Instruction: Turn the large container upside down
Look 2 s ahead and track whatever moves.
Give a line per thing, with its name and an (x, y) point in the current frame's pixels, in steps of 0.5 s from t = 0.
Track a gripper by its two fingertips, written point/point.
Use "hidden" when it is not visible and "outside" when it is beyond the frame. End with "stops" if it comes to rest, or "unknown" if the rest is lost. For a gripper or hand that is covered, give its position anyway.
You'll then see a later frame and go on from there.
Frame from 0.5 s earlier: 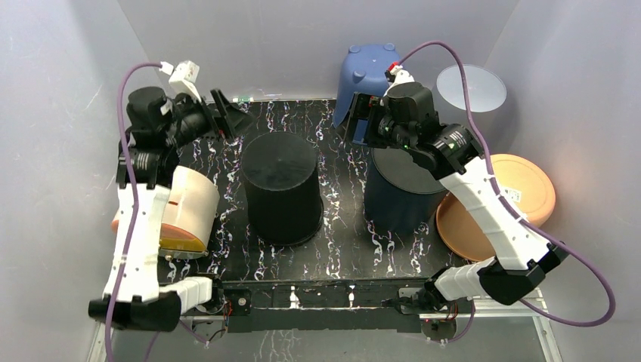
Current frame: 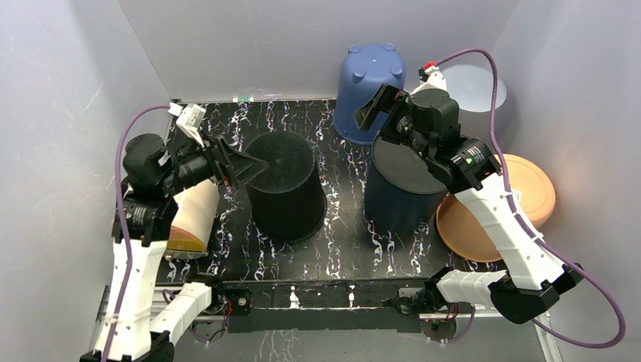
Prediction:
black cylindrical container: (285, 186) (285, 187) (284, 188) (290, 176) (298, 150)
robot's left gripper: (250, 156)/(267, 162) (253, 205)/(269, 202) (262, 206)/(276, 200) (270, 191)/(284, 183) (259, 145)/(281, 138)
robot's right gripper: (355, 113)/(384, 123) (359, 119)/(388, 132) (364, 126)/(393, 138) (366, 125)/(395, 137) (353, 128)/(383, 136)

